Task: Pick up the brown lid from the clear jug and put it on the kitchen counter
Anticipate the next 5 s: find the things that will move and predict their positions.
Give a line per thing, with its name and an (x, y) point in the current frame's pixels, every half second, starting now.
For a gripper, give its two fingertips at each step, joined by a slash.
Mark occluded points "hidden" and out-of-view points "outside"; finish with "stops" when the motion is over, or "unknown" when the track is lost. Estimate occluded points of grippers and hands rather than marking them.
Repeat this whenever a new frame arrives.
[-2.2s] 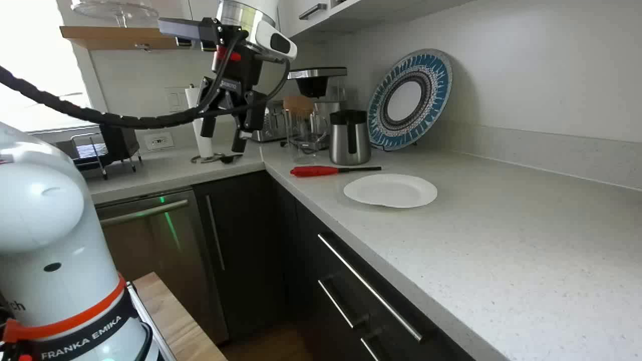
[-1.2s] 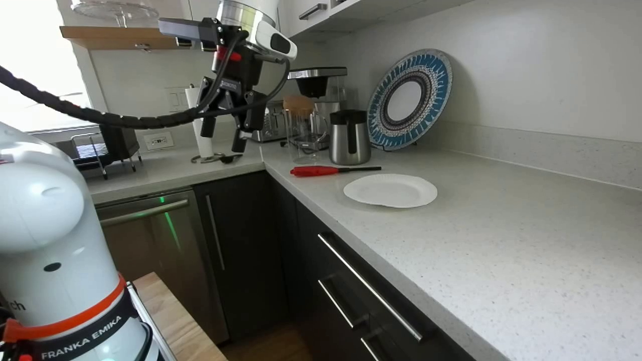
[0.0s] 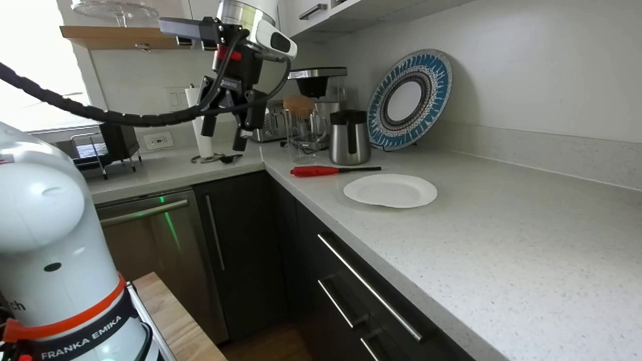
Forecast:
gripper: (238, 151)/(209, 138) (252, 128)/(221, 121) (278, 84)/(247, 87) (271, 65)/(246, 79) (272, 58)/(252, 78) (273, 57)/(253, 77) (270, 53)/(251, 72) (274, 66)/(257, 84) (273, 75)/(259, 93) (278, 83)/(268, 100) (281, 83)/(275, 102)

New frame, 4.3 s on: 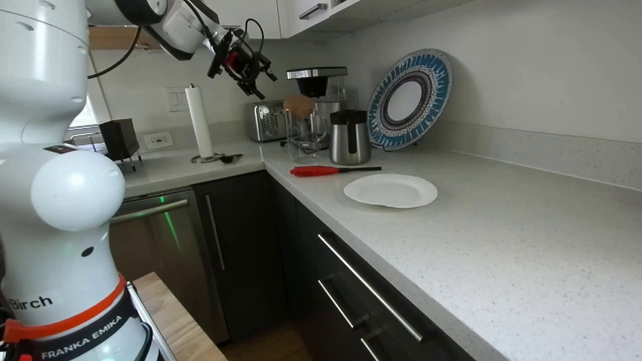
gripper: (276, 80)/(265, 98) (280, 83)/(273, 101) (283, 81)/(278, 100) (287, 82)/(281, 99) (290, 85)/(284, 102) (293, 88)/(286, 105) (296, 89)/(288, 105) (298, 92)/(291, 104) (298, 93)/(293, 103) (298, 91)/(293, 99) (297, 84)/(292, 92)

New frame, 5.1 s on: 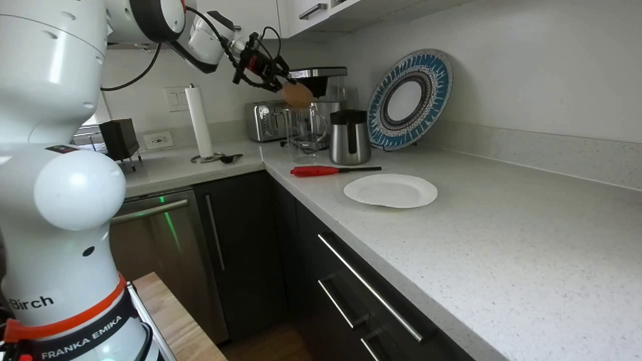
brown cork lid: (296, 94) (285, 90) (275, 85) (265, 81) (264, 88) (262, 113) (265, 131) (271, 144) (271, 147) (271, 150) (271, 152)
gripper: (296, 82)/(292, 90) (284, 60)/(280, 69) (267, 62)/(263, 71) (261, 73)/(257, 82) (260, 77)/(256, 85) (256, 106)/(252, 113) (261, 124)/(256, 130) (269, 136)/(264, 142) (271, 135)/(264, 144) (271, 129)/(260, 145) (271, 121)/(259, 136)

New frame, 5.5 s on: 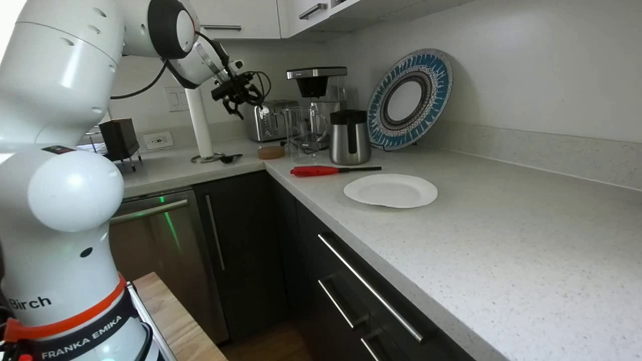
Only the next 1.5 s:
gripper: (262, 109)/(245, 118) (235, 98)/(213, 102) (211, 93)/(185, 96) (190, 85)/(165, 91)

